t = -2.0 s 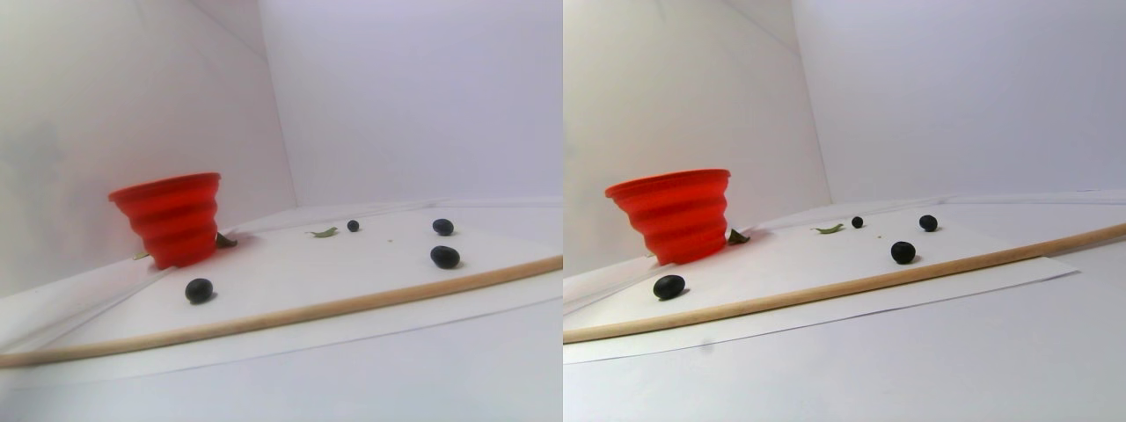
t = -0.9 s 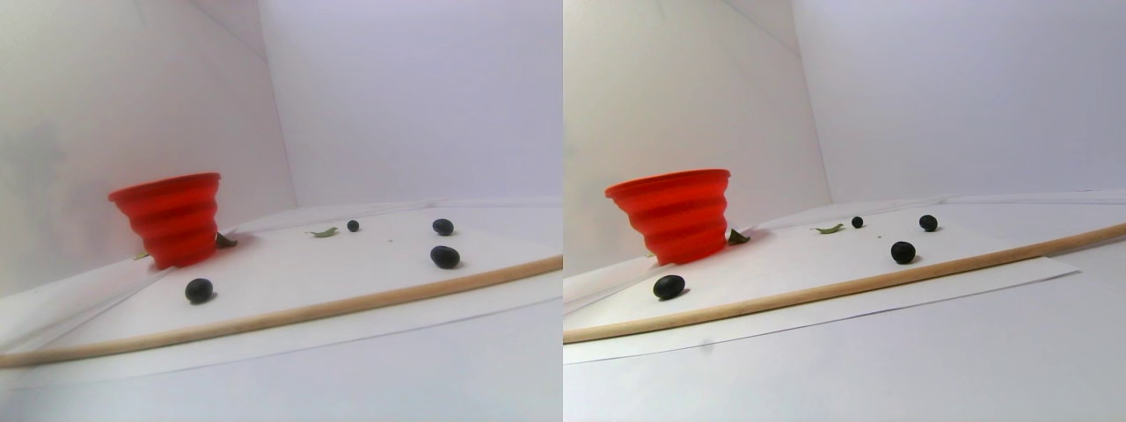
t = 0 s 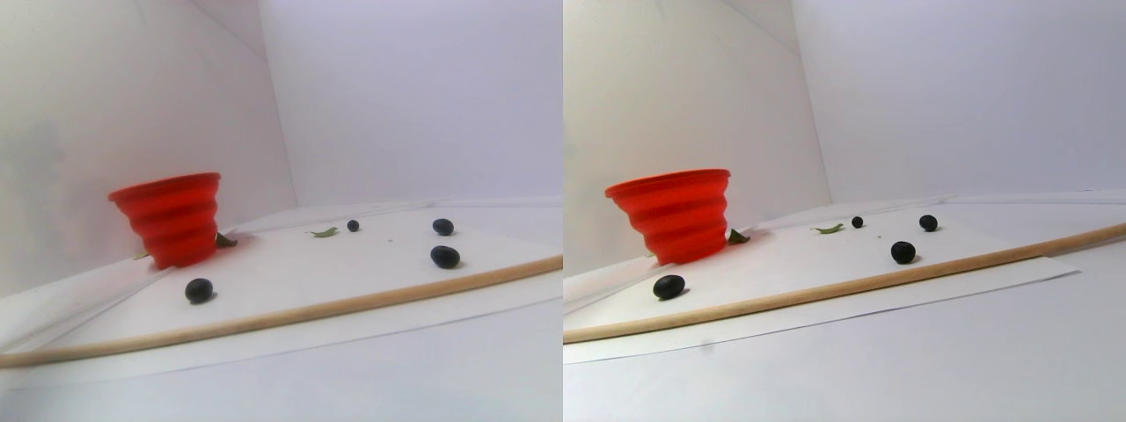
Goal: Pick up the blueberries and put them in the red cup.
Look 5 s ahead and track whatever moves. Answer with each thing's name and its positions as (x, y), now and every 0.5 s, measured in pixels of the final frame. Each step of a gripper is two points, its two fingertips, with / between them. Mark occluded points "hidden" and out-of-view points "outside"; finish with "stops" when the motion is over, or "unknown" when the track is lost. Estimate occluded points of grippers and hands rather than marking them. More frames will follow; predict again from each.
black gripper with pink tips: outside outside outside outside outside (341, 35)/(394, 24) (361, 69)/(421, 56) (384, 103)/(448, 90) (403, 142)/(468, 131) (409, 168)/(472, 159) (416, 184)/(477, 175)

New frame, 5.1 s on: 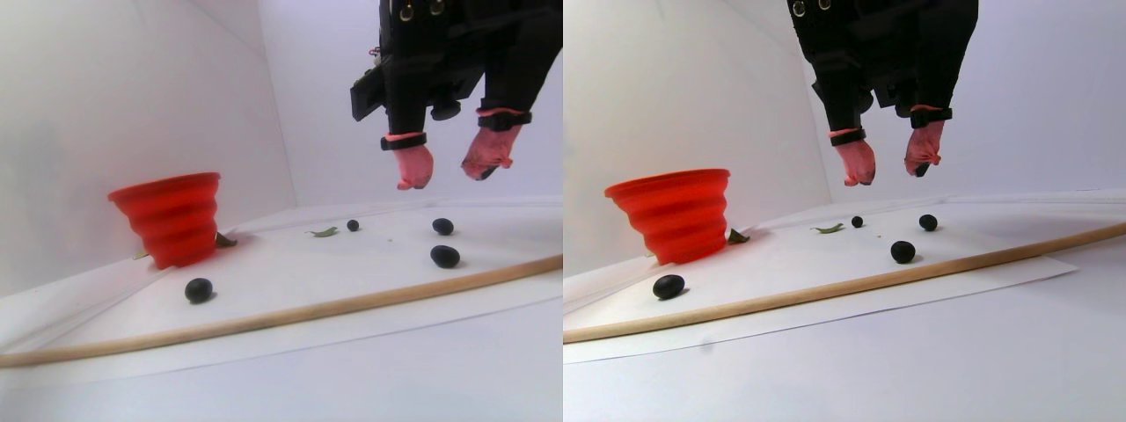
black gripper with pink tips: (417, 186)/(479, 178) (421, 202)/(479, 193) (422, 218)/(481, 211) (419, 233)/(478, 228) (417, 245)/(475, 240) (416, 257)/(472, 253) (416, 262)/(470, 259) (417, 258)/(470, 255) (419, 264)/(470, 260) (426, 264)/(470, 260) (419, 251)/(463, 246)

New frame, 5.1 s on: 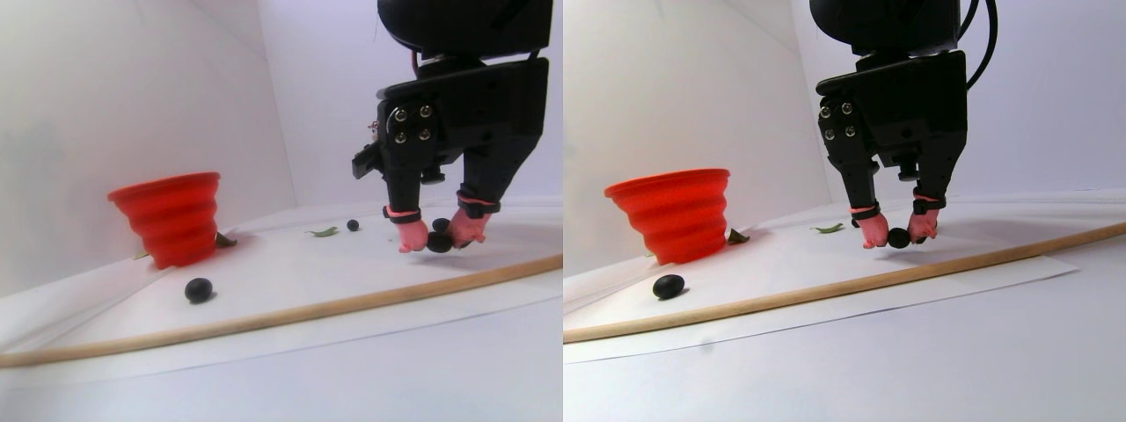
dark blueberry: (440, 243) (402, 210) (364, 177) (317, 155) (268, 146) (231, 139) (205, 138) (184, 143) (179, 144) hidden hidden
black gripper with pink tips: (417, 248)/(461, 243) (382, 215)/(421, 209) (347, 182)/(380, 175) (301, 160)/(333, 154) (253, 152)/(284, 146) (216, 144)/(246, 139) (189, 144)/(219, 139) (168, 148)/(198, 145) (160, 150)/(192, 147) (158, 151)/(193, 147) (185, 146)/(216, 142)

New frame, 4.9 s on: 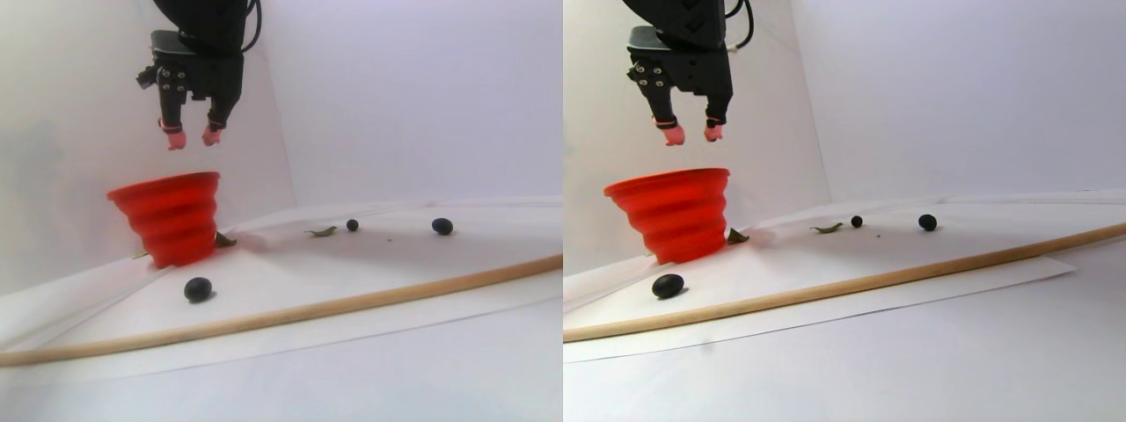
black gripper with pink tips: (179, 148)/(211, 144) (206, 139)/(236, 134) (232, 136)/(262, 131) (259, 138)/(290, 132) (281, 146)/(312, 138) (303, 155)/(332, 146) (324, 179)/(350, 171) (331, 186)/(357, 178) (333, 197)/(357, 188) (336, 206)/(362, 198) (340, 215)/(368, 207)

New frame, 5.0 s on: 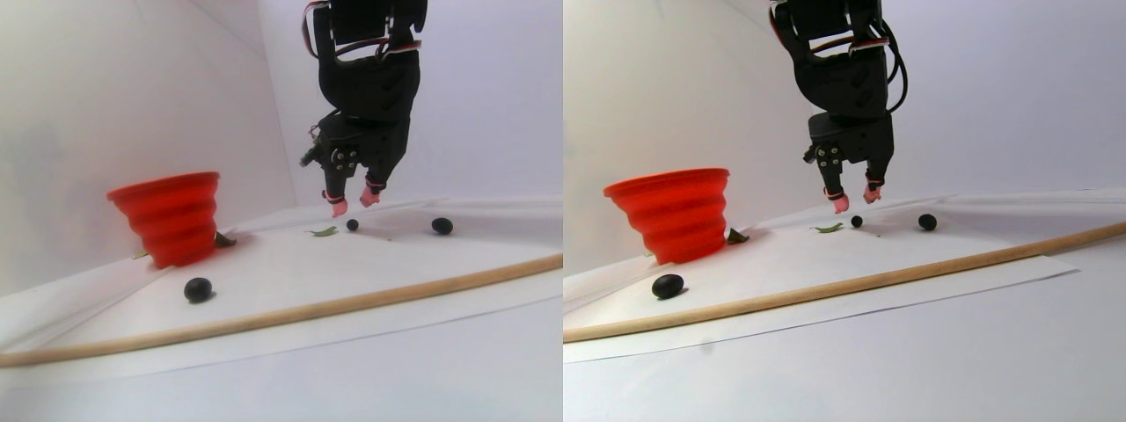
small dark blueberry: (352, 225) (352, 225) (352, 225) (352, 225) (351, 225) (350, 225) (350, 226) (350, 226) (350, 227) (349, 224) (335, 210)

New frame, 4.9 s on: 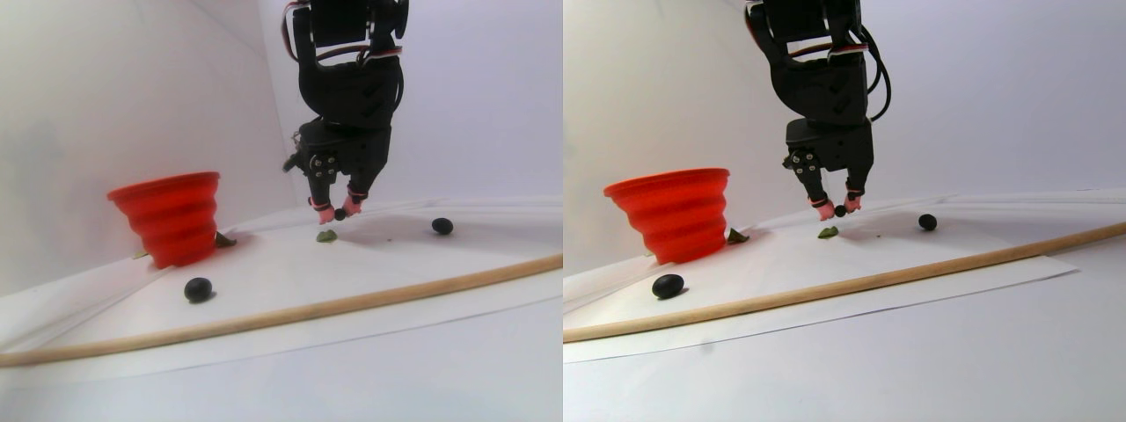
small dark blueberry: (340, 215) (315, 192) (279, 168) (245, 160) (217, 156) (195, 146) (178, 144) hidden hidden hidden hidden
black gripper with pink tips: (327, 222)/(352, 213) (303, 197)/(327, 192) (266, 174)/(291, 168) (232, 165)/(258, 161) (204, 161)/(230, 157) (180, 152)/(208, 148) (161, 151)/(190, 148) (153, 156)/(186, 153) (172, 151)/(206, 148) (204, 141)/(236, 137) (232, 141)/(262, 137)

